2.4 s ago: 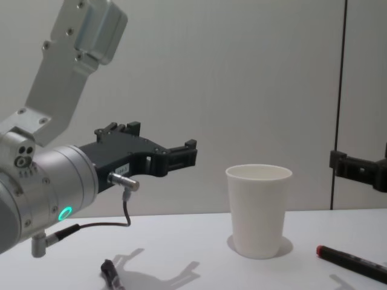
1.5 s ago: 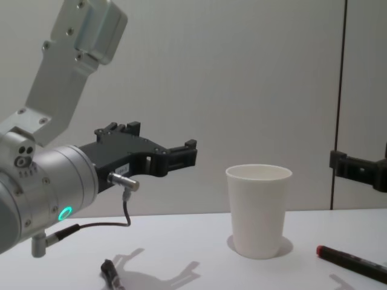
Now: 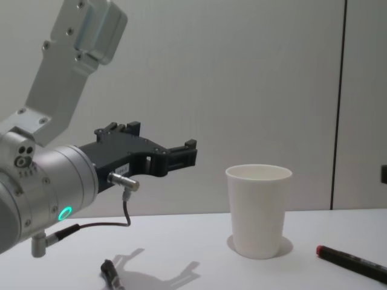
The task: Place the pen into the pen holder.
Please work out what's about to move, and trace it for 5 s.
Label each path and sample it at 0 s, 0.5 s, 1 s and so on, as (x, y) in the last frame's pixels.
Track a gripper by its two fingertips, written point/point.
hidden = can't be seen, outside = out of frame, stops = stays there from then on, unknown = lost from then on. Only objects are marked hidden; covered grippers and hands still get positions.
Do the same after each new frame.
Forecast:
right gripper: (384, 174)/(386, 167) outside (382, 220)/(386, 210) (370, 248)/(386, 234) (361, 257)/(386, 242) (353, 267)/(386, 249) (344, 275)/(386, 256) (341, 276)/(376, 261) (342, 277)/(371, 265) (344, 272)/(367, 265) (346, 269)/(364, 265)

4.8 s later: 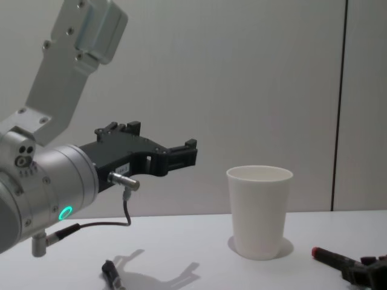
black marker with red ends: (357, 269) (357, 270) (361, 252) (364, 234) (365, 189) (357, 137) (325, 124) (292, 110) (265, 113) (246, 121) (238, 145)
right gripper: (345, 269)/(365, 265) (348, 270)/(363, 265) (350, 250)/(365, 246) (352, 231)/(366, 227) (353, 186)/(368, 182) (347, 133)/(362, 129) (313, 117)/(328, 113) (279, 101)/(294, 97) (252, 102)/(266, 98) (233, 111)/(246, 106) (220, 119)/(238, 113)

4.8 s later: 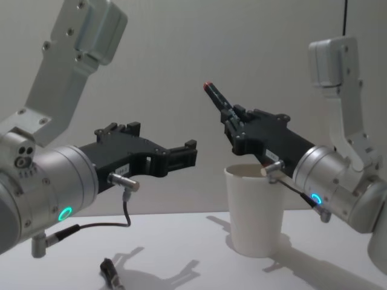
black marker with red ends: (237, 126) (241, 174) (240, 190) (239, 196) stops
left gripper: (135, 129)/(192, 149) (135, 129)/(192, 149) (135, 129)/(192, 149) (135, 129)/(192, 149) (135, 129)/(192, 149) (135, 129)/(192, 149) (135, 129)/(192, 149) (135, 129)/(192, 149) (135, 130)/(193, 150) (135, 131)/(193, 151) (126, 144)/(186, 162)
right gripper: (225, 117)/(238, 112) (213, 123)/(238, 113) (210, 124)/(248, 110) (226, 120)/(271, 108) (250, 116)/(298, 108) (271, 123)/(321, 116) (301, 140)/(354, 132) (326, 154)/(380, 146) (334, 159)/(386, 150) stops

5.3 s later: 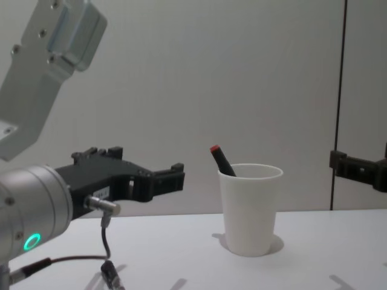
left gripper: (117, 155)/(179, 173) (111, 182)/(174, 198) (105, 215)/(172, 228) (98, 244)/(167, 252) (95, 261)/(164, 266) (97, 271)/(166, 275) (99, 277)/(168, 282) (97, 280)/(167, 286) (95, 282)/(166, 288) (96, 283)/(164, 288) (104, 285)/(157, 289)

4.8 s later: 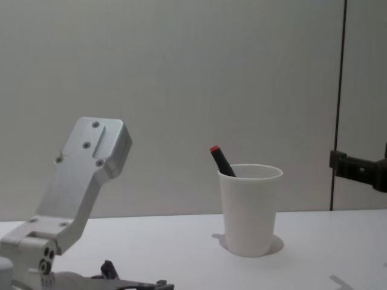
black and silver pen: (117, 286) (120, 286) (134, 285) (134, 282) (125, 247) (112, 191) (138, 139) (163, 87) (206, 59) (254, 45) (296, 40)
left gripper: (99, 284)/(163, 289) (112, 286)/(149, 288) (124, 286)/(139, 287) (123, 282)/(139, 284) (115, 246)/(129, 248) (103, 188)/(117, 191) (127, 135)/(141, 137) (151, 82)/(166, 83) (192, 55)/(207, 53) (242, 40)/(256, 38) (288, 33)/(300, 29)

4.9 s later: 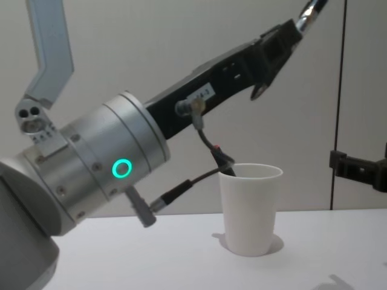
black and silver pen: (293, 40) (310, 38) (316, 45) (326, 65) (327, 77) (321, 83) (312, 91) (302, 102) (302, 114) (302, 119) (302, 120)
left gripper: (284, 33)/(296, 30) (304, 30)/(315, 27) (313, 36)/(321, 34) (319, 59)/(328, 57) (318, 73)/(328, 70) (312, 80)/(322, 77) (302, 87)/(312, 85) (292, 98)/(303, 96) (292, 110)/(303, 108) (293, 115)/(303, 113) (293, 116)/(303, 114)
right gripper: (334, 159)/(386, 150) (333, 156)/(386, 149) (333, 146)/(386, 143) (332, 143)/(386, 140) (332, 141)/(386, 139) (332, 140)/(386, 139) (332, 140)/(386, 138) (332, 140)/(386, 138) (332, 140)/(386, 139) (339, 139)/(386, 138) (349, 136)/(386, 138)

